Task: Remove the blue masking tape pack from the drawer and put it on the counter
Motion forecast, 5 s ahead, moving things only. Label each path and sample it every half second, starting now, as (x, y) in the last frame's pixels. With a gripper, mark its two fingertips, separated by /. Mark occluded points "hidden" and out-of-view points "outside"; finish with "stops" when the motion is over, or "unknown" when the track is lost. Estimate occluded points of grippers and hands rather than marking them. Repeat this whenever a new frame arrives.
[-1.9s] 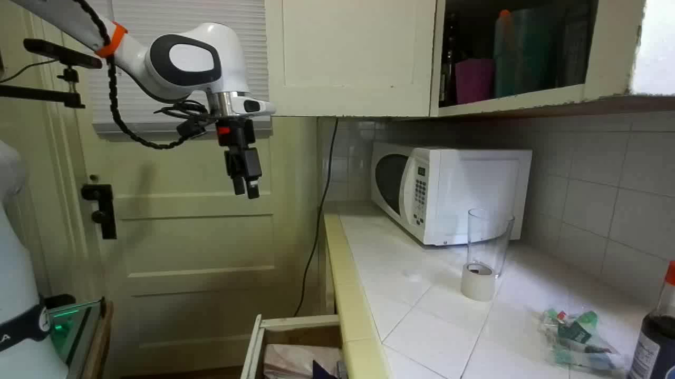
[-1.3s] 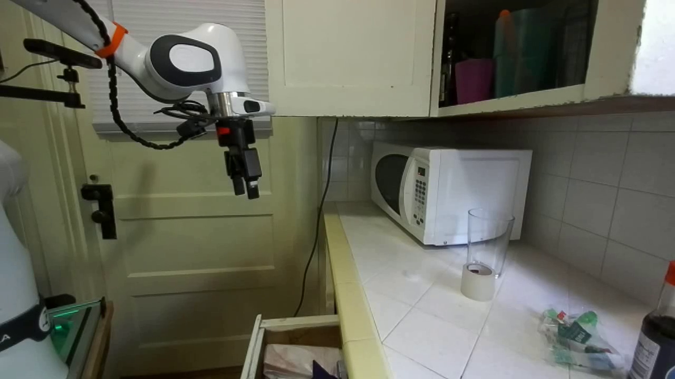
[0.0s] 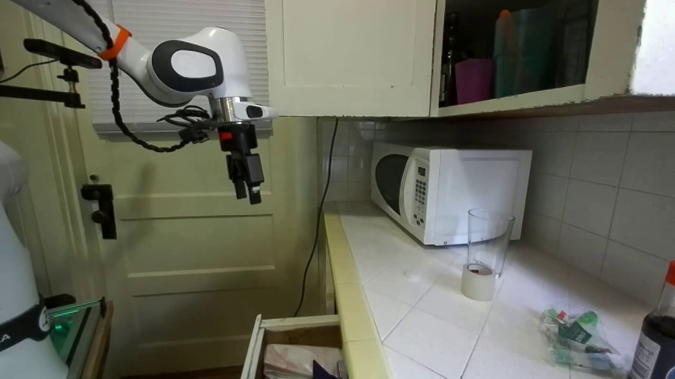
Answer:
blue masking tape pack: (330, 376) (330, 376) (330, 376) (330, 376) (330, 376) (330, 376) (330, 376) (329, 376) (319, 376) (309, 376) (302, 373)
gripper: (257, 204)/(243, 200) (269, 250)/(258, 237) (283, 306)/(272, 284) (274, 342)/(267, 313) (272, 370)/(268, 335) outside/(291, 350) outside/(323, 362) outside/(329, 368) outside outside outside/(300, 364)

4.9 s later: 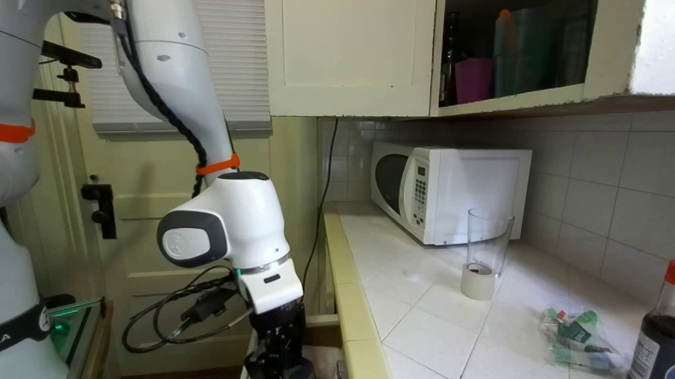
blue masking tape pack: (301, 376) (309, 352) (305, 332) (303, 311) (319, 269) (340, 232) (380, 217) (417, 237) (447, 258) (438, 282) (433, 293)
gripper: outside/(297, 370) (297, 375)/(311, 346) (289, 372)/(299, 343) (289, 330)/(295, 301) (316, 255)/(320, 234) (321, 253)/(324, 233) (371, 229)/(370, 213) (430, 251)/(428, 236) (441, 270)/(440, 254) (433, 296)/(433, 278) (446, 274)/(445, 249)

